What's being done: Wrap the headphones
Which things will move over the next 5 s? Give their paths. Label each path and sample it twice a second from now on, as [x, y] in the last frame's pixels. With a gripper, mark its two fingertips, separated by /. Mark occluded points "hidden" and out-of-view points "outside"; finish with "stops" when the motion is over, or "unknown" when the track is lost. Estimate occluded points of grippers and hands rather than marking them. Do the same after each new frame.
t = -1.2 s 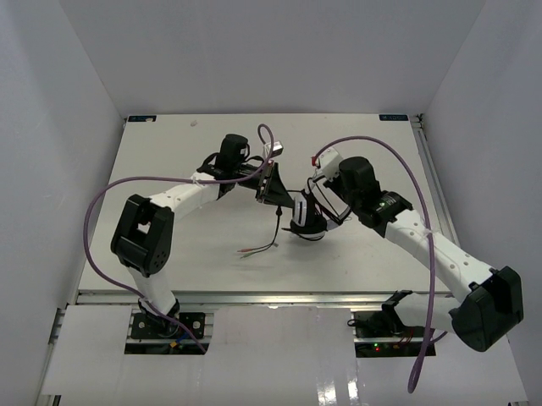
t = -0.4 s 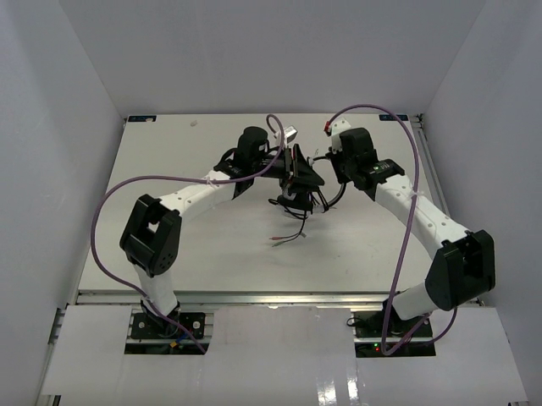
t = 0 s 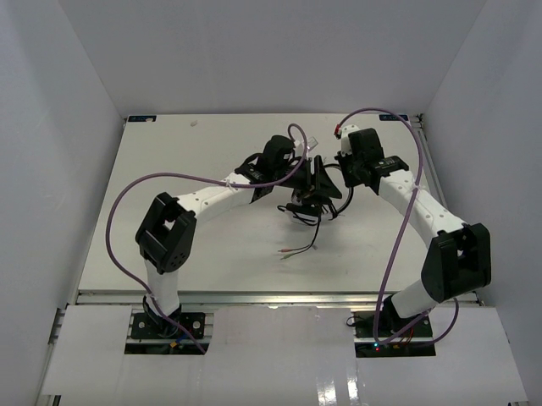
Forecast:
black and white headphones with cable: [316, 198] [318, 198] [322, 195] [325, 188] [326, 173] [336, 173] [331, 181] stops
robot's left gripper: [332, 203]/[342, 196] [329, 206]/[351, 201] [329, 202]/[354, 203] [327, 199]/[354, 205] [322, 213]/[349, 224] [277, 210]/[305, 220] [238, 226]/[265, 237] [229, 230]/[255, 242] stops
robot's right gripper: [347, 178]/[348, 177] [347, 182]/[349, 182] [350, 184]/[351, 184] [350, 184]/[352, 184] [358, 178]/[360, 178] [371, 178]/[373, 179] [362, 188]/[366, 189] [357, 185]/[382, 186] [374, 196]/[403, 191] [378, 201]/[408, 196] [380, 203]/[410, 198]

